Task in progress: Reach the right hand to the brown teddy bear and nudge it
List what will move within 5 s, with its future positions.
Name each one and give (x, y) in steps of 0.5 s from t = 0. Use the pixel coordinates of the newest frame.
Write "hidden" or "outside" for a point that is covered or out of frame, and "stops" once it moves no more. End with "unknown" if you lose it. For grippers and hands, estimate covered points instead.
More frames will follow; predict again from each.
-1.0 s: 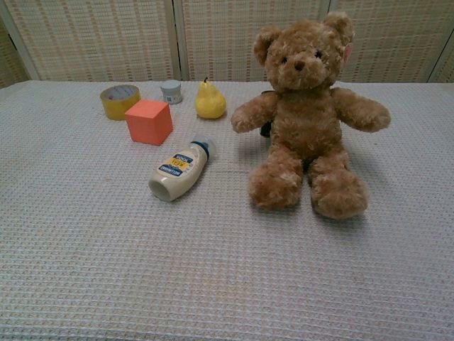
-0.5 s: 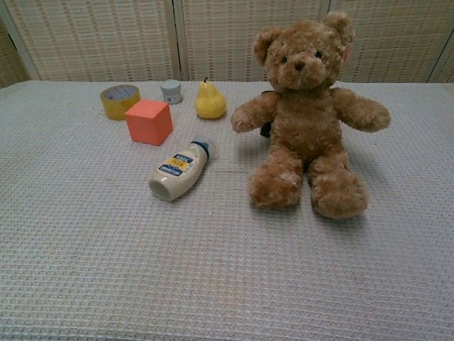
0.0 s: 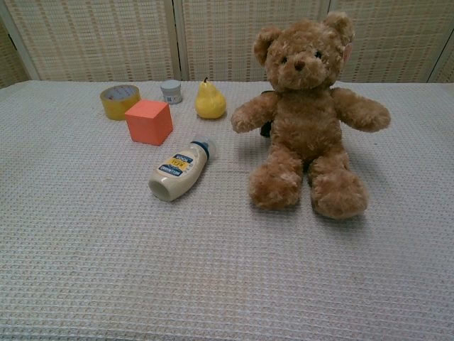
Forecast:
brown teddy bear: (309, 121) (309, 121) (309, 121) (309, 121) (308, 121) (308, 120) (314, 119) (324, 121) stops
robot's right hand: outside (441, 106) (402, 117) (381, 118) (373, 114) (372, 107) (380, 82) (388, 106) (394, 105) (392, 97) (391, 109)

